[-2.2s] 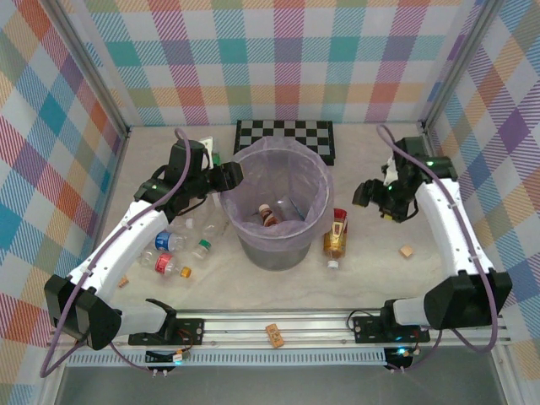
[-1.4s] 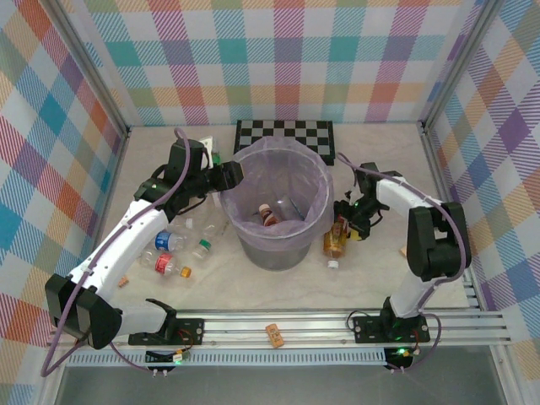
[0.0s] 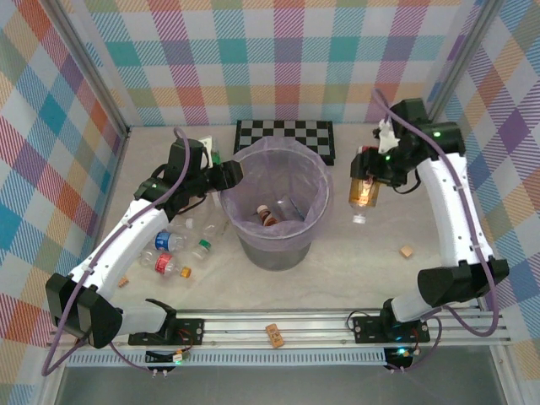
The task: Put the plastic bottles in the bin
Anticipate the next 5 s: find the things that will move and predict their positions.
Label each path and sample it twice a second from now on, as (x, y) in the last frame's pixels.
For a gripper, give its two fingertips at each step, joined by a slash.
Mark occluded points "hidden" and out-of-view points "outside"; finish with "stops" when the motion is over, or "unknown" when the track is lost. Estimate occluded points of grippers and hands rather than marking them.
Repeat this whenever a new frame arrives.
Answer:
bin with purple liner: (277, 202) (277, 202) (277, 202) (278, 201) (279, 200) (279, 200) (280, 200) (290, 199) (300, 199) (310, 199) (310, 199)
gold and red labelled bottle: (365, 182) (322, 160) (295, 181) (291, 197) (291, 208) (291, 208) (292, 207) (301, 206) (311, 206) (321, 207) (321, 207)
robot's left gripper: (224, 175)/(240, 171) (224, 175)/(240, 171) (224, 175)/(240, 171) (224, 175)/(240, 172) (224, 175)/(240, 172) (225, 176)/(240, 172) (225, 176)/(241, 172) (233, 175)/(249, 172) (255, 172)/(277, 171) (228, 156)/(258, 159) (188, 159)/(212, 152)
robot's right gripper: (355, 176)/(373, 180) (313, 155)/(330, 153) (281, 178)/(297, 173) (280, 206)/(295, 200) (280, 215)/(295, 210) (275, 210)/(297, 202) (280, 185)/(308, 175) (349, 167)/(371, 174) (354, 163)/(371, 175) (350, 161)/(365, 174) (346, 164)/(361, 175)

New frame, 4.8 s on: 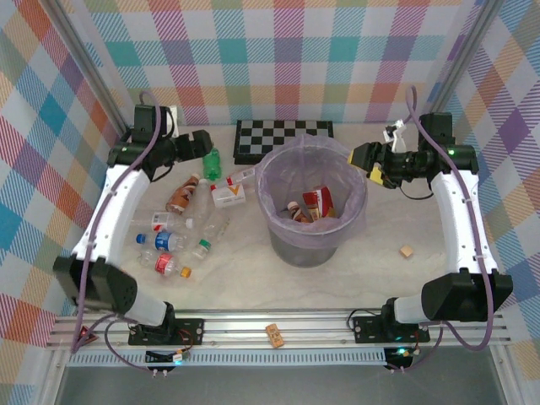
bin with purple liner: (310, 199) (310, 199) (310, 199) (311, 199) (310, 200) (305, 201) (298, 202) (298, 202) (298, 202) (294, 203) (289, 203)
gold and red labelled bottle: (321, 207) (321, 207) (321, 207) (321, 207) (319, 207) (316, 208) (312, 209) (311, 208) (311, 208) (306, 209) (301, 210)
green bottle with yellow cap: (212, 162) (212, 162) (212, 162) (211, 162) (211, 162) (211, 155) (216, 129) (250, 139) (270, 179) (272, 200) (270, 213)
robot's left gripper: (179, 150)/(207, 144) (196, 159)/(217, 153) (201, 162)/(217, 157) (204, 161)/(215, 157) (202, 161)/(218, 156) (205, 161)/(217, 156) (203, 126)/(215, 121) (243, 138)/(256, 136) (263, 178)/(276, 176) (258, 191)/(287, 186) (258, 171)/(287, 169)
robot's right gripper: (348, 162)/(363, 174) (345, 170)/(360, 180) (345, 173)/(359, 183) (346, 172)/(361, 182) (347, 173)/(362, 182) (338, 181)/(353, 191) (333, 183)/(349, 194) (330, 183)/(347, 193) (330, 184)/(347, 193) (330, 178)/(349, 187) (326, 164)/(346, 167)

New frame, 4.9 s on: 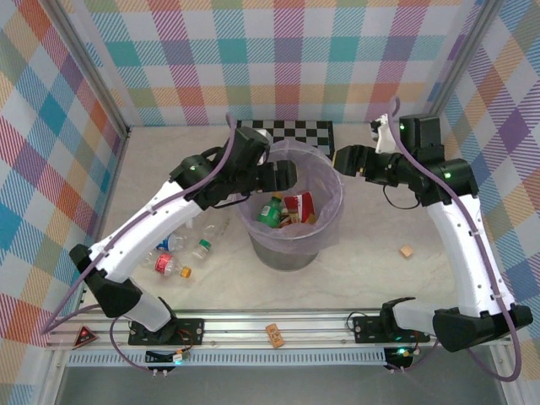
clear bottle with red cap: hidden (236, 179) (236, 179) (236, 179) (237, 178) (237, 177) (226, 146) (201, 135) (227, 145) (261, 155) (273, 153)
robot's left gripper: (261, 177)/(291, 175) (200, 157)/(228, 149) (204, 165)/(228, 163) (229, 160)/(249, 164) (239, 172)/(258, 178) (241, 173)/(253, 178) (227, 141)/(238, 145) (189, 133)/(204, 133) (223, 136)/(235, 134) (259, 152)/(268, 150) (253, 153)/(271, 150)
robot's right gripper: (334, 161)/(353, 166) (319, 165)/(340, 167) (322, 169)/(341, 173) (327, 175)/(347, 179) (328, 177)/(349, 181) (329, 177)/(349, 181) (329, 173)/(348, 177) (318, 155)/(332, 160) (269, 140)/(285, 140) (254, 128)/(269, 127) (262, 123)/(273, 123)

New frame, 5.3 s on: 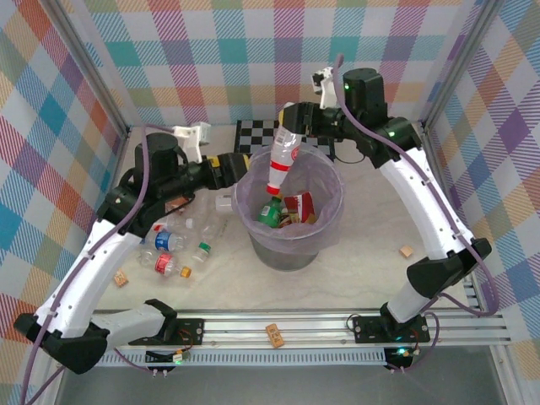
gold and red labelled bottle: (301, 210) (301, 210) (302, 210) (304, 210) (306, 210) (311, 210) (316, 210) stops
clear bottle with red cap: (285, 148) (294, 171) (289, 191) (286, 202) (284, 207) (287, 209) (292, 208) stops
robot's left gripper: (227, 162)/(247, 160) (226, 188)/(245, 185) (234, 193)/(251, 191) (237, 193)/(253, 191) (242, 194)/(258, 192) (246, 193)/(262, 192) (240, 175)/(269, 177) (193, 186)/(217, 169) (219, 209)/(233, 183) (233, 217)/(244, 190) (244, 216)/(253, 195)
robot's right gripper: (280, 118)/(291, 119) (285, 145)/(296, 146) (279, 177)/(291, 178) (287, 176)/(304, 176) (271, 201)/(282, 200) (278, 181)/(291, 180) (308, 162)/(322, 162) (323, 163)/(341, 165) (325, 168)/(344, 170) stops

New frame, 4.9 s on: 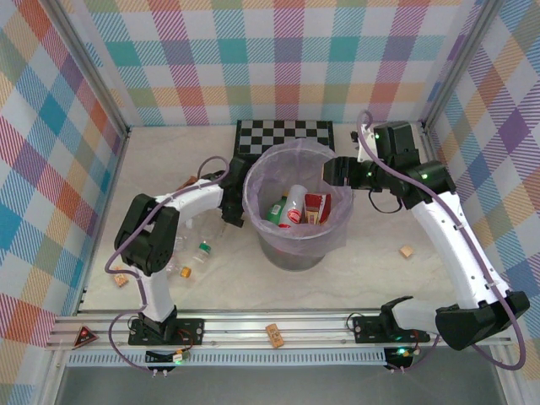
clear bottle with white and orange label: hidden hidden hidden (211, 139) (243, 127) (293, 158) (310, 186) (314, 201) (321, 208) stops
robot's left gripper: (242, 219)/(252, 195) (246, 210)/(253, 192) (227, 183)/(234, 164) (190, 138)/(203, 123) (229, 123)/(245, 117) (288, 168)/(304, 169) (300, 193)/(316, 198) (294, 208)/(320, 219) (304, 206)/(321, 212) (309, 206)/(327, 212) (287, 176)/(315, 186)
robot's right gripper: (325, 172)/(344, 173) (326, 172)/(345, 173) (327, 172)/(346, 173) (329, 173)/(349, 173) (341, 171)/(359, 174) (345, 185)/(353, 187) (343, 189)/(350, 192) (343, 188)/(350, 191) (343, 188)/(350, 191) (343, 187)/(351, 189) (342, 174)/(351, 177)

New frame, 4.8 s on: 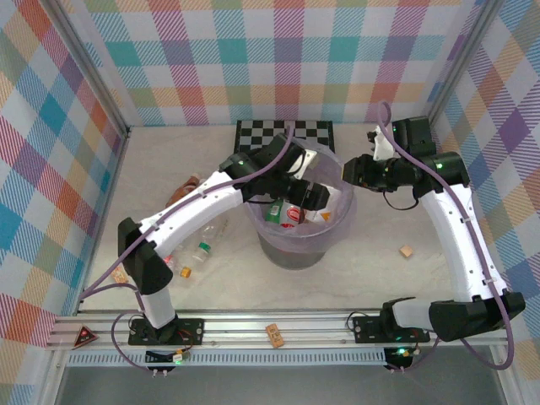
brown coffee bottle: (182, 195) (182, 195) (182, 195) (181, 194) (178, 193) (175, 192) (171, 180) (191, 169) (247, 160) (282, 170) (281, 196)
robot's left gripper: (298, 192)/(323, 201) (238, 156)/(270, 160) (155, 195)/(184, 185) (160, 198)/(188, 192) (164, 198)/(190, 194) (168, 195)/(185, 193) (166, 186)/(181, 183) (158, 169)/(174, 165) (222, 138)/(239, 140) (282, 174)/(297, 178) (272, 195)/(294, 199)

